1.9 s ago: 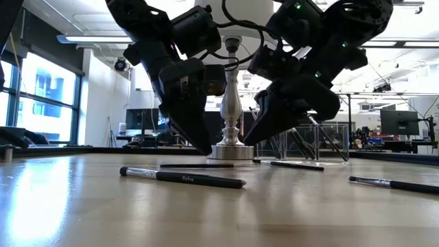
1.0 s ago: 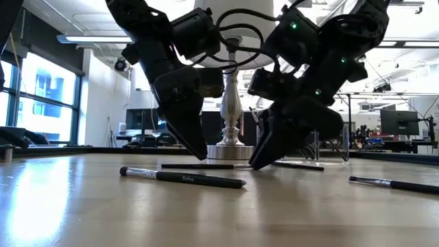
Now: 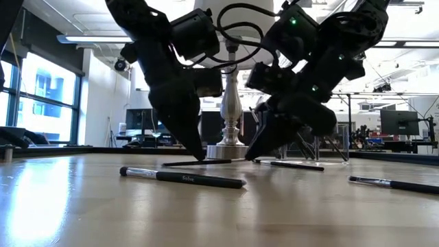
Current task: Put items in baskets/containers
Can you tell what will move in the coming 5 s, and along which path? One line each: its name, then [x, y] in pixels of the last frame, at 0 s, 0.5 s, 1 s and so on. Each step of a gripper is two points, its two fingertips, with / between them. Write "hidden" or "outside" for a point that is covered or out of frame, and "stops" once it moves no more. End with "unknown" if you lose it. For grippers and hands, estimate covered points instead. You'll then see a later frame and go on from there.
robot's left gripper: [201, 161]/[201, 161] [198, 164]/[197, 165] [198, 164]/[197, 165] [198, 164]/[197, 165] [192, 167]/[191, 167] [191, 167]/[189, 167] [192, 167]/[191, 167] [193, 166]/[191, 167] [192, 166]/[191, 167] [186, 168]/[186, 168] [190, 163]/[190, 163]
robot's right gripper: [246, 159]/[246, 159] [241, 152]/[241, 152] [241, 140]/[241, 140] [250, 153]/[249, 152] [236, 179]/[236, 176] [234, 179]/[234, 179] [229, 162]/[229, 162] [224, 156]/[224, 156] [261, 148]/[261, 148] [311, 78]/[311, 78] [337, 69]/[337, 69]

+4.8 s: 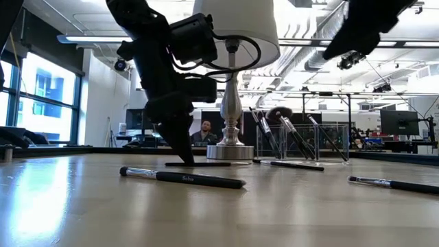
thin black makeup brush: [209, 165] [209, 165] [210, 166] [210, 167] [210, 167] [210, 167] [210, 167] [210, 167] [190, 166] [185, 166] [185, 166]
robot's left gripper: [187, 170]/[187, 170] [191, 160]/[191, 160] [194, 158]/[194, 158] [195, 118]/[195, 118] [222, 112]/[222, 111] [230, 163]/[232, 166] [249, 184]/[256, 189] [251, 202]/[251, 203] [243, 168]/[243, 168] [234, 138]/[234, 138] [207, 127]/[207, 127]
robot's right gripper: [325, 58]/[325, 58] [335, 80]/[335, 81] [335, 78]/[335, 78] [340, 111]/[340, 111] [346, 145]/[346, 145] [345, 143]/[345, 143] [351, 144]/[351, 144] [347, 135]/[347, 135] [319, 117]/[319, 117] [316, 115]/[316, 115] [316, 115]/[316, 115]

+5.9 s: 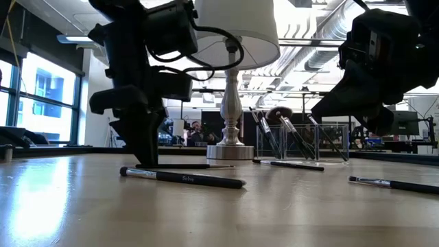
robot's left gripper: [150, 170]/[145, 172] [142, 179]/[142, 179] [143, 179]/[143, 179] stops
robot's right gripper: [313, 114]/[313, 114] [312, 114]/[312, 114] [259, 134]/[259, 135] [233, 162]/[233, 162] [231, 163]/[231, 163] [234, 168]/[234, 168] [227, 159]/[227, 159] [229, 162]/[229, 162] stops

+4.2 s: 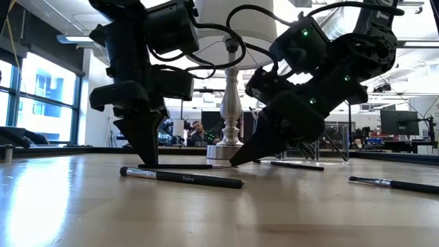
robot's left gripper: [146, 179]/[146, 179] [146, 179]/[146, 179] [146, 179]/[146, 179] [147, 179]/[147, 179] [149, 177]/[149, 177] [151, 172]/[151, 172] [151, 172]/[151, 173] [151, 172]/[151, 172] [166, 161]/[165, 162] [164, 159]/[159, 163] [155, 174]/[153, 175]
robot's right gripper: [231, 164]/[231, 164] [231, 165]/[231, 165] [231, 164]/[231, 164] [233, 169]/[233, 169] [232, 177]/[232, 177] [230, 147]/[230, 147] [228, 156]/[229, 157] [231, 171]/[231, 171] [236, 181]/[236, 181] stops

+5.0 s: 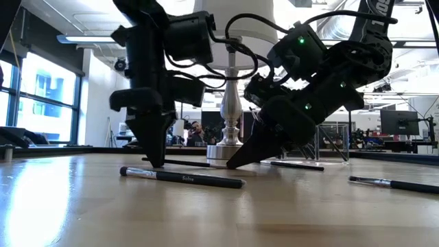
thin black makeup brush: [188, 163] [188, 163] [199, 140] [221, 77] [232, 2] [229, 1] [229, 1] [231, 2] [232, 5] [232, 8] [233, 16]
robot's left gripper: [155, 174]/[153, 175] [148, 176]/[148, 176] [170, 157]/[170, 157] [212, 98]/[212, 98] [231, 22]/[231, 22] [231, 13]/[230, 12] [230, 17]/[230, 15] [231, 20]/[231, 18] [230, 24]/[230, 22] [230, 28]/[230, 26] [230, 32]/[230, 27]
robot's right gripper: [235, 181]/[235, 181] [235, 164]/[235, 164] [290, 124]/[290, 125] [311, 92]/[311, 94] [283, 36]/[283, 37] [232, 4]/[236, 14] [229, 2]/[233, 14] [232, 9]/[236, 20] [230, 5]/[233, 16] [227, 1]/[230, 10] [228, 6]/[228, 7]

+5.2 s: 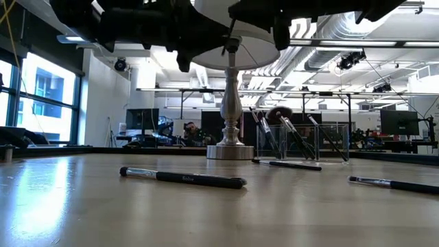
thin black makeup brush: [234, 20] [282, 62] [320, 102] [322, 130] [321, 136] stops
robot's left gripper: [230, 39]/[230, 31] [200, 35]/[202, 28] [183, 31]/[185, 23] [183, 34]/[185, 27] [182, 34]/[184, 27] [181, 39]/[183, 32] [182, 54]/[182, 54] [150, 82]/[150, 82] [113, 134]/[109, 133] [116, 168]/[103, 170] [124, 174]/[112, 177]
robot's right gripper: [228, 11]/[229, 13] [270, 49]/[270, 50] [314, 101]/[314, 101] [311, 114]/[317, 116] [306, 71]/[315, 73] [311, 65]/[313, 68] [321, 59]/[321, 59] [324, 100]/[324, 100] [306, 126]/[306, 126] stops

